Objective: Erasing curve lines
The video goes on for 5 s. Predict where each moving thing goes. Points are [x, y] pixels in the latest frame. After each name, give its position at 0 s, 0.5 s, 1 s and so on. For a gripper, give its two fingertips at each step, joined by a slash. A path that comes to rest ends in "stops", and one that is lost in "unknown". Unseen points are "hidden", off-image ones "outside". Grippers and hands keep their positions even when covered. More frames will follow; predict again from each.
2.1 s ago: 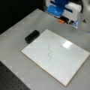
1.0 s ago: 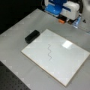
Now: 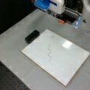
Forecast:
gripper: [45, 11]/[54, 16] [38, 11]/[47, 16] [33, 12]/[42, 16] [29, 14]/[38, 18] [29, 15]/[37, 20] [27, 18]/[36, 22] [27, 21]/[36, 25] [27, 23]/[35, 27] [26, 26]/[34, 30] [27, 30]/[35, 34] [27, 32]/[35, 36]

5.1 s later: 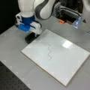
black whiteboard eraser: [32, 37] [32, 37] [32, 37] [32, 37] [32, 37] [32, 37] [32, 33] [36, 32] [45, 36] [46, 34] [47, 34]
gripper: [27, 32]/[35, 36] [27, 33]/[35, 37] [28, 35]/[36, 39] [28, 36]/[36, 40] [29, 36]/[34, 38] [29, 36]/[34, 38] [31, 32]/[35, 35] [34, 31]/[38, 34] [44, 33]/[48, 37] [44, 33]/[48, 36] [46, 31]/[49, 35]

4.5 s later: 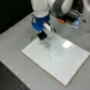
black whiteboard eraser: [46, 34] [47, 34] [47, 33] [48, 34] [48, 37] [49, 39] [50, 40] [51, 41] [50, 42] [50, 44] [51, 46]
gripper: [44, 33]/[48, 36] [46, 31]/[49, 35] [48, 31]/[49, 35] [46, 32]/[47, 37] [47, 35]/[47, 39] [48, 37]/[49, 42] [49, 38]/[50, 43] [50, 39]/[51, 44] [49, 40]/[50, 45] [49, 42]/[50, 46] [50, 44]/[51, 48]

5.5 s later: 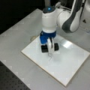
black whiteboard eraser: [50, 48] [50, 50] [50, 52] [51, 54] [50, 56] [50, 57] [50, 59] [51, 59] [50, 55] [49, 48] [48, 42]
gripper: [49, 46]/[50, 51] [49, 48]/[50, 53] [49, 50]/[50, 54] [49, 52]/[51, 56] [49, 54]/[50, 59] [49, 55]/[50, 60] [49, 57]/[50, 62] [50, 58]/[51, 63] [52, 54]/[53, 60] [51, 47]/[52, 52] [47, 41]/[49, 46]

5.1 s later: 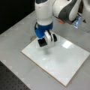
black whiteboard eraser: [47, 40] [43, 37] [39, 33] [35, 34] [31, 36] [30, 37] [31, 38] [31, 38] [31, 39] stops
gripper: [46, 39]/[48, 44] [41, 34]/[45, 38] [37, 32]/[41, 35] [33, 33]/[37, 36] [29, 35]/[34, 37] [28, 36]/[32, 39] [28, 37]/[33, 39] [30, 38]/[34, 40] [30, 38]/[34, 40] [29, 37]/[35, 41] [28, 36]/[35, 40]

